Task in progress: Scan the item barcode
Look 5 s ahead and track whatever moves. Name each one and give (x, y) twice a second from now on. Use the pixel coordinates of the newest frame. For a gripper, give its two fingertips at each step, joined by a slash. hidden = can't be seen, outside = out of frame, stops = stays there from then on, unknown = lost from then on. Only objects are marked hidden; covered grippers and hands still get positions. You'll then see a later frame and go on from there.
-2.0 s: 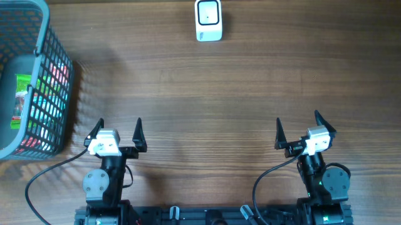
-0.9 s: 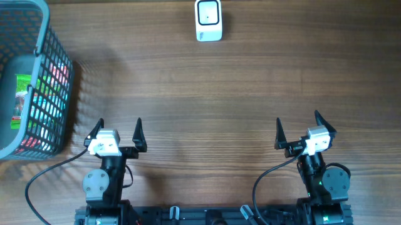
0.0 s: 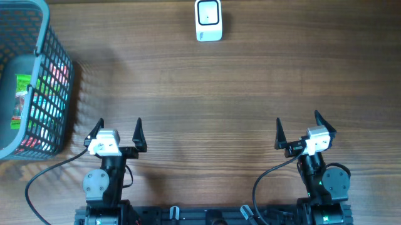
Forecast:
teal packet: (43, 108) (43, 108) (43, 108) hidden (43, 108) (43, 108) (43, 108) (36, 100) (27, 70) (122, 77) (157, 101)
robot's left gripper: (104, 119)/(137, 119) (107, 118)/(141, 120) (94, 122)/(132, 121) (65, 55)/(102, 41) outside/(1, 54) (5, 119)/(15, 89) (31, 126)/(42, 101) (39, 107)/(40, 107) outside (128, 75)/(128, 75) (151, 93)/(151, 93)

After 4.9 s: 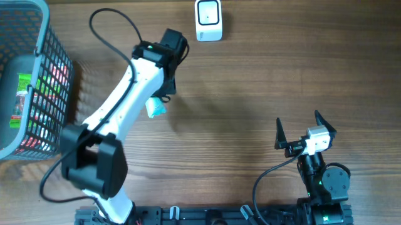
teal packet: (157, 101) hidden hidden (160, 114) (159, 114) (160, 115) (157, 116) (173, 114) (189, 112) (202, 111) (214, 112)
robot's left gripper: (151, 91)/(152, 91) (142, 97)/(142, 97) (149, 101)/(156, 102) (158, 103)/(176, 105) (156, 97)/(156, 97) (162, 116)/(164, 115) (149, 101)/(177, 94) (143, 115)/(170, 109) (167, 116)/(184, 112) (210, 111)/(229, 109) (195, 101)/(207, 97)

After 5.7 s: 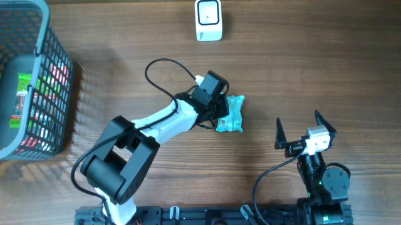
teal packet: (230, 114) (234, 117) (234, 117) (244, 117) stops
robot's left gripper: (219, 109)/(226, 108) (224, 114)/(228, 113) (213, 120)/(221, 118) (230, 119)/(236, 118) (216, 102)/(230, 100) (47, 41)/(71, 17) outside (3, 120)/(15, 90) (21, 126)/(32, 98) (30, 110)/(30, 109) outside

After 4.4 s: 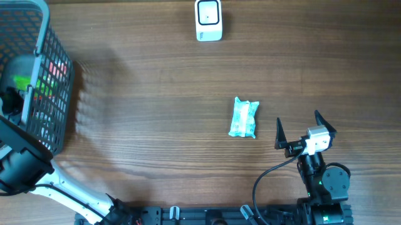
teal packet: (244, 117) (244, 117) (244, 117) (244, 117) (244, 117) (244, 117) (244, 117) (247, 118) (262, 120) (268, 121) (268, 121)
green snack bag: (31, 99) hidden (100, 52) (173, 95) (202, 119) (204, 118) (208, 114) (208, 111) (228, 113) (236, 114) (236, 114)
robot's left gripper: (28, 114)/(32, 106) outside (48, 50)/(49, 50) (176, 105)/(176, 105) (178, 111)/(204, 105) (201, 122)/(202, 122) (213, 101)/(217, 100) (169, 103)/(173, 102) (199, 120)/(204, 120) (192, 95)/(206, 93) outside/(20, 46)

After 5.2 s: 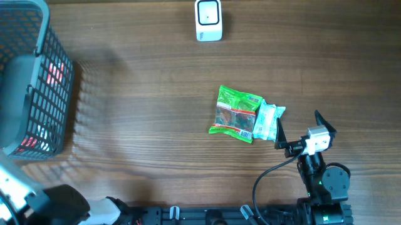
slim green and white box: (41, 134) (42, 135) (43, 136) (41, 134) (40, 132) (17, 92) (55, 58) (164, 80) (196, 97) (201, 100) (199, 103)
robot's left gripper: outside (17, 141)/(41, 115) (36, 139)/(48, 128) (36, 142)/(50, 129) (36, 135)/(41, 130) outside (47, 42)/(52, 36) (166, 77)/(171, 75) (195, 91)/(197, 90) (201, 95)/(203, 94) (198, 97)/(202, 96)

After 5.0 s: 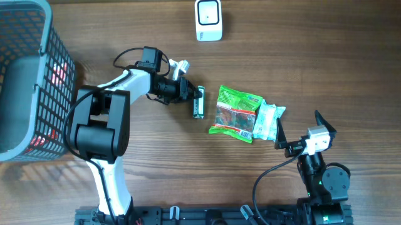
small red and white packet: (59, 74) (59, 74) (59, 74) (59, 74) (59, 74) (59, 75) (59, 75) (58, 76) (37, 60) (11, 39) (53, 58)
robot's left gripper: (198, 97)/(202, 96) (183, 87)/(194, 84) (202, 99)/(202, 99) (197, 101)/(198, 101) (176, 101)/(181, 100) (24, 14)/outside (1, 61)/(30, 42) (36, 70)/(63, 63) (54, 76)/(62, 74) outside/(1, 28) (124, 84)/(136, 81)

